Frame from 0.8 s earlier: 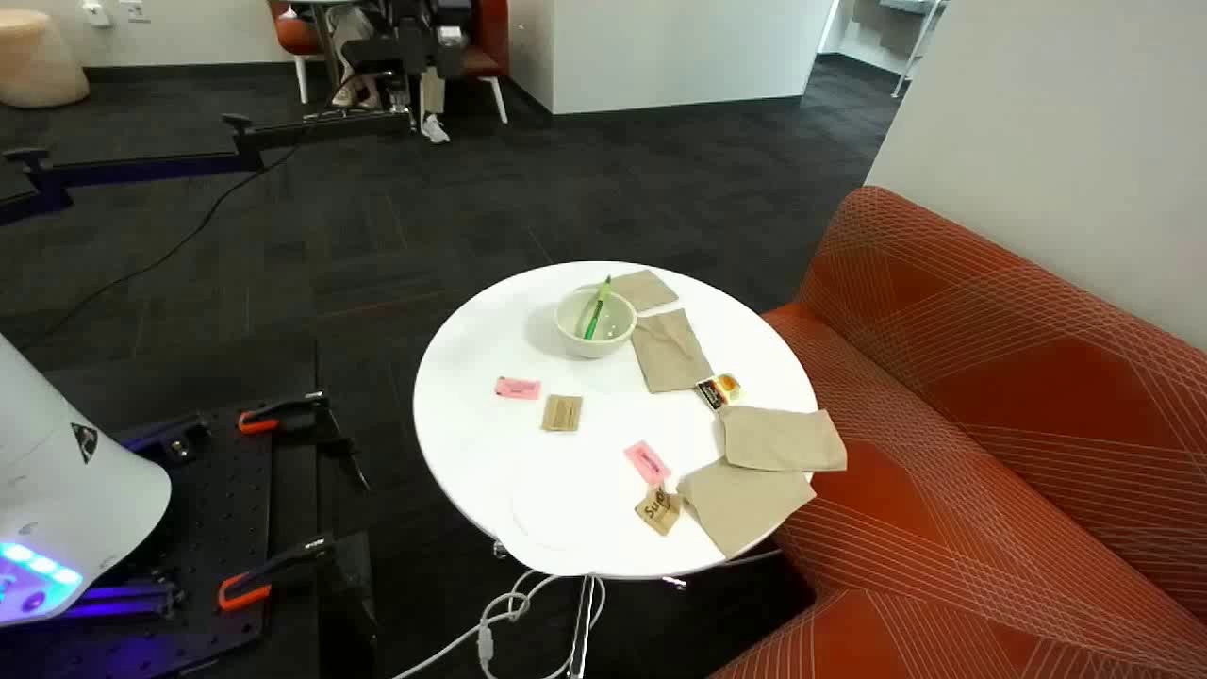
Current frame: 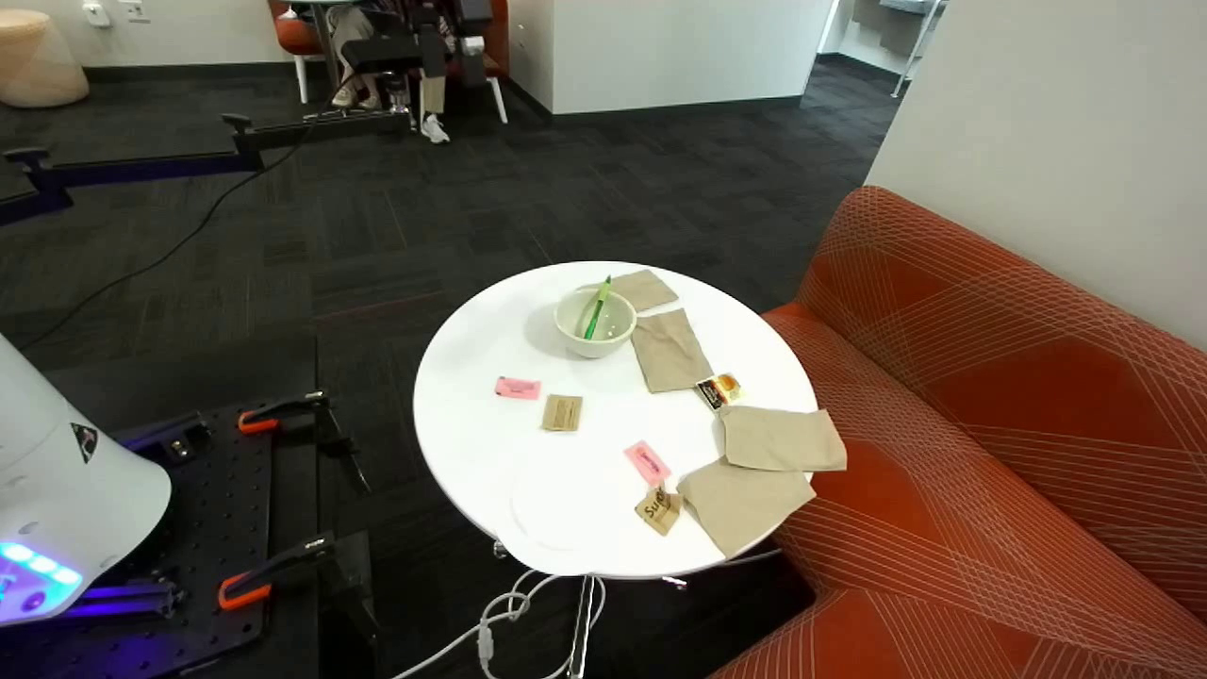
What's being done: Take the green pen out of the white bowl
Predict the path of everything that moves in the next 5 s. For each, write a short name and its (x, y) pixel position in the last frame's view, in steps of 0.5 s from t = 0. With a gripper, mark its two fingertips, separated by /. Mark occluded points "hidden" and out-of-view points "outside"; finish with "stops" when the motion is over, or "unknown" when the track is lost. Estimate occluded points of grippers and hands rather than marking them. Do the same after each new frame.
gripper: (477, 82)/(440, 74) (547, 152)/(498, 135) (563, 215)/(509, 192) (558, 241)/(504, 217) (565, 237)/(512, 214) (585, 256)/(531, 239) (599, 287)/(546, 269) (611, 300)/(571, 287) (622, 306)/(581, 294) (615, 311)/(589, 303) (606, 311)/(600, 309)

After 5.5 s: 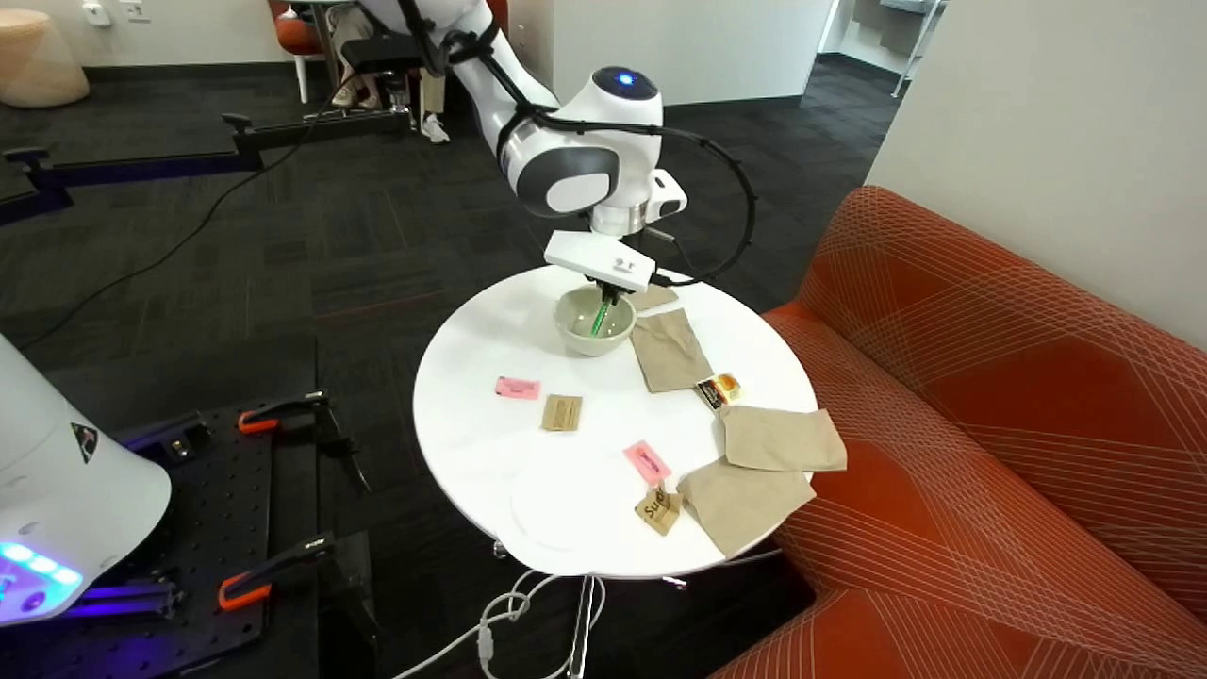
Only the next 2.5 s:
green pen: (605, 306) (558, 293) (511, 280) (468, 271) (487, 313) (501, 336)
gripper: (616, 300)/(610, 298) (604, 265)/(597, 263) (526, 229)/(519, 227) (486, 260)/(479, 258) (501, 311)/(494, 310) (528, 319)/(512, 315)

